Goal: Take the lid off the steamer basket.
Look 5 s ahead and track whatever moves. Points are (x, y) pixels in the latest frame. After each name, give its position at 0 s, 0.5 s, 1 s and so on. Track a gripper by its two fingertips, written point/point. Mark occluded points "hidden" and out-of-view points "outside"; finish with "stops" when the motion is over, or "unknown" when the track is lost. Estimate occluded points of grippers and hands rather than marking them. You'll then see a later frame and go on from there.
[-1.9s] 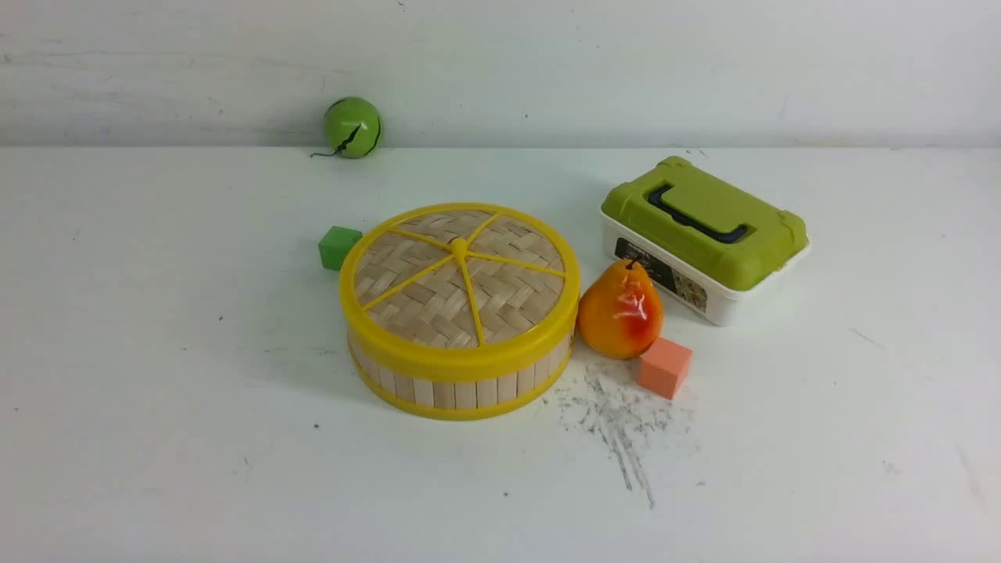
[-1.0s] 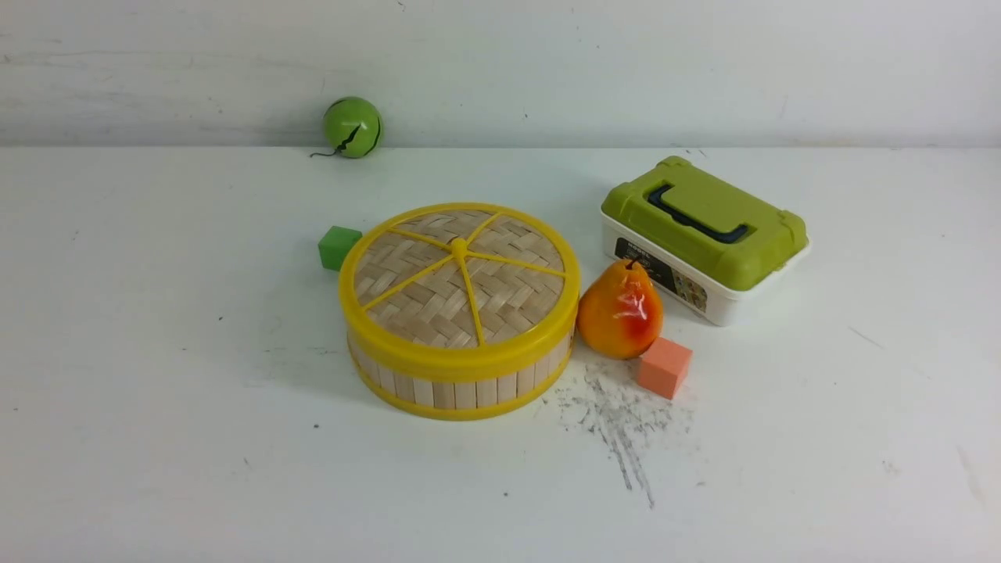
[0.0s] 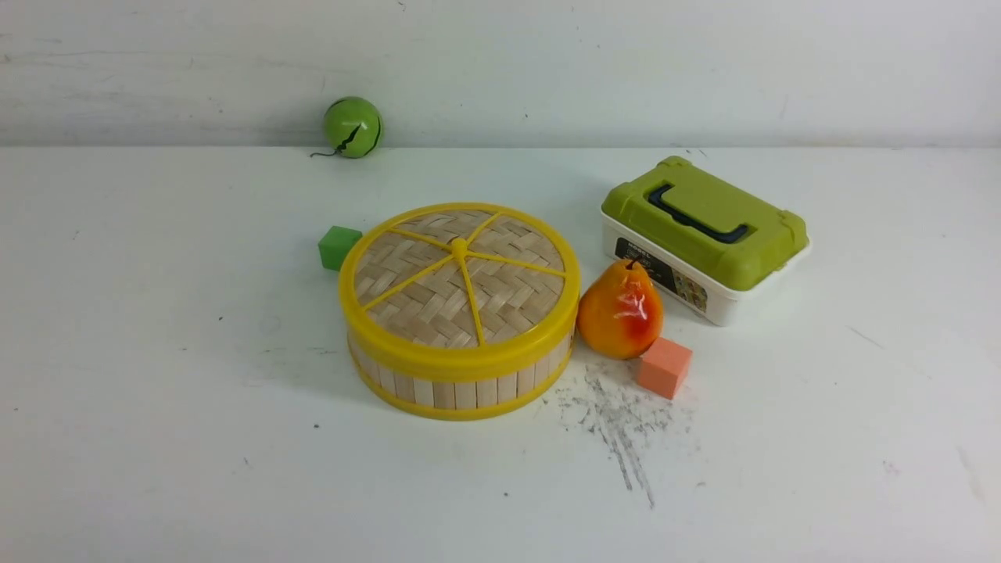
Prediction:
yellow-rimmed woven steamer lid: (460, 285) (460, 285) (460, 285) (460, 285) (460, 285) (460, 285) (460, 285) (460, 285) (390, 292) (302, 301) (215, 309)
robot's left gripper: outside outside outside (137, 368)/(137, 368) (392, 258)/(392, 258) (461, 182)/(464, 182) (451, 210)/(488, 219) (455, 239)/(489, 248) (464, 233)/(476, 236) outside (170, 253)/(185, 252)

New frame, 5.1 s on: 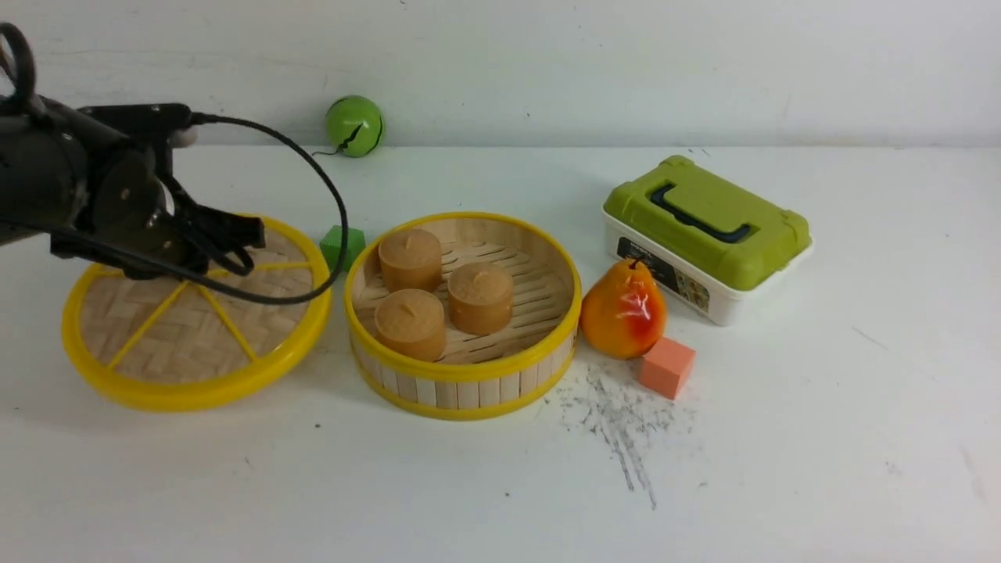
yellow-rimmed woven steamer lid: (197, 311) (218, 344) (222, 352) stops
robot's left gripper: (183, 262)/(197, 261) (209, 297)/(225, 297) (96, 126)/(133, 123) outside outside outside outside outside outside stops

